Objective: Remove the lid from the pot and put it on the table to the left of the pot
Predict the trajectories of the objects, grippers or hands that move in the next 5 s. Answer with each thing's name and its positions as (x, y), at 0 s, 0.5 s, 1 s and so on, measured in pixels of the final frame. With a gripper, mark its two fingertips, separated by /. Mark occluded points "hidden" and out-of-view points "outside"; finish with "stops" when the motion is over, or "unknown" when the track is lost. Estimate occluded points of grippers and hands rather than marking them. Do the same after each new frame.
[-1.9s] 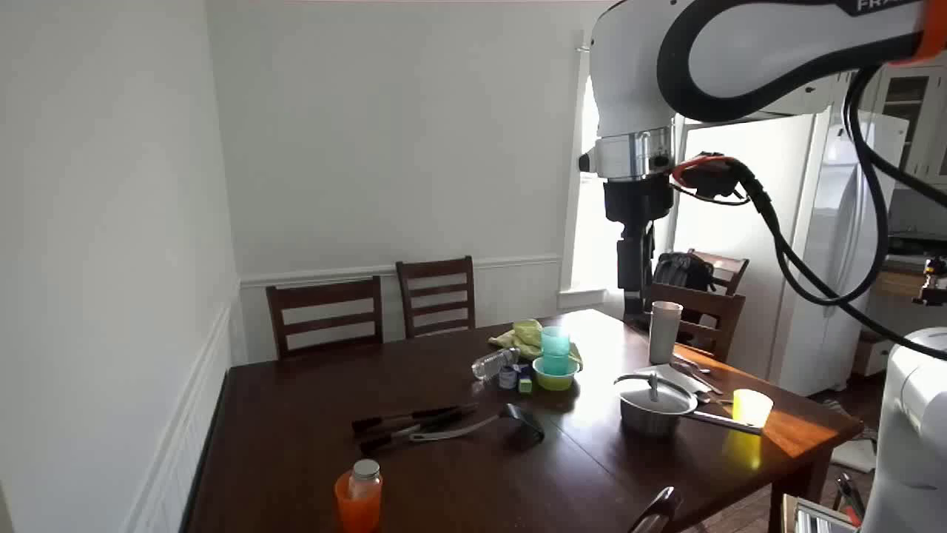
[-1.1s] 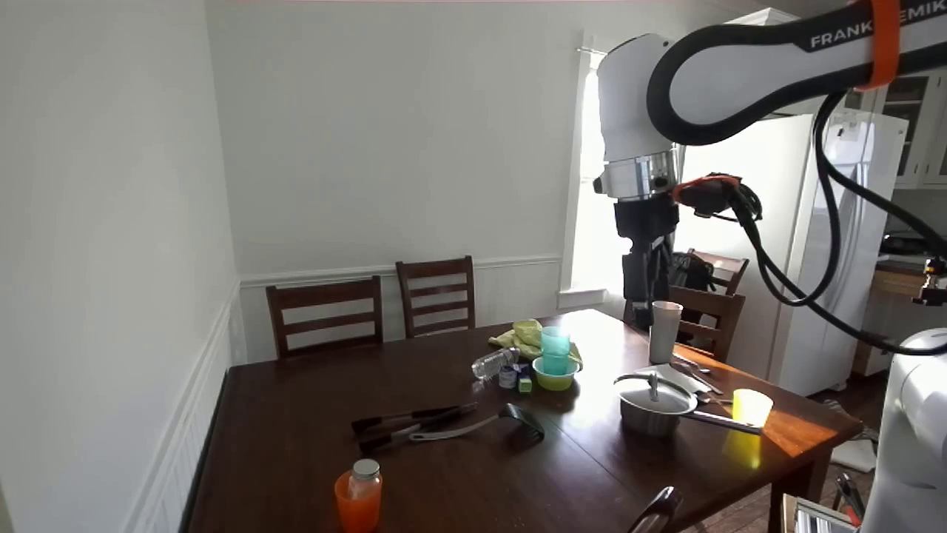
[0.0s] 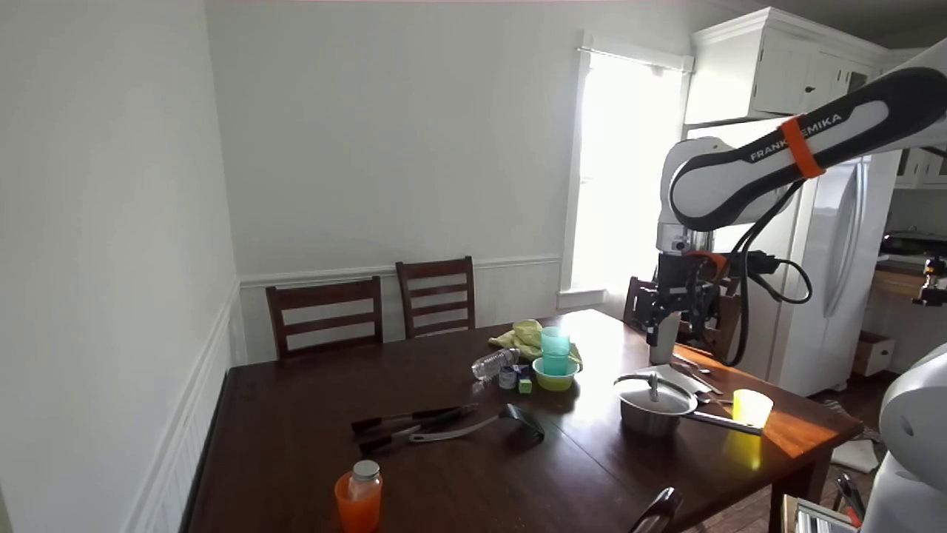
gripper: (696, 338)/(653, 343) (695, 340)/(652, 344) (686, 347)/(644, 347) (676, 354)/(636, 350) (675, 365)/(636, 360) (676, 369)/(637, 363) (673, 373)/(636, 366) (670, 380)/(633, 374) (658, 384)/(639, 381) (653, 382)/(647, 381) (652, 377)/(646, 376)

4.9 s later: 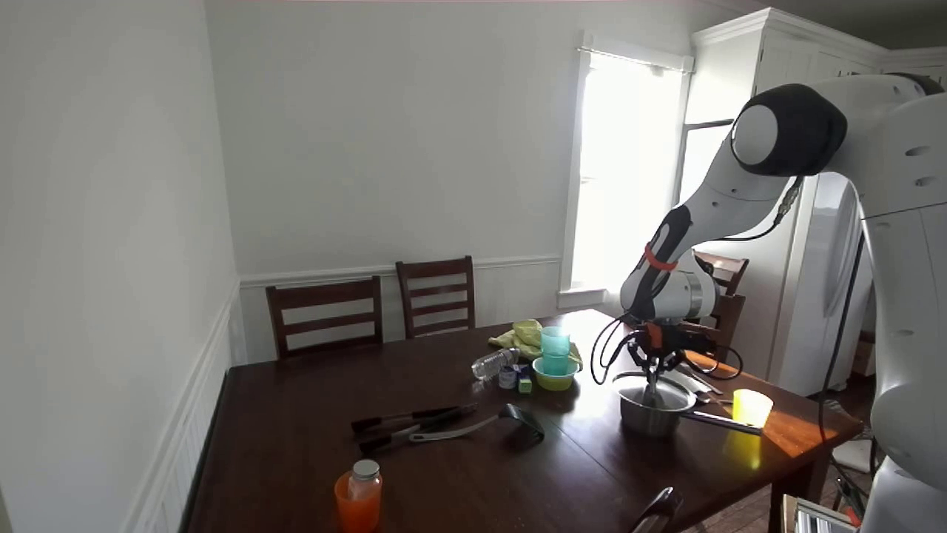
glass pot lid: (654, 391) (640, 375) (610, 375) (600, 405) (600, 421) (600, 433) (601, 444) (601, 458) stops
gripper: (654, 380)/(648, 379) (643, 365)/(637, 364) (610, 362)/(604, 361) (598, 391)/(592, 391) (599, 401)/(593, 401) (600, 417)/(594, 417) (599, 429)/(593, 430) (598, 443)/(592, 443) (601, 447)/(590, 447) (612, 439)/(580, 439) (629, 398)/(592, 397)

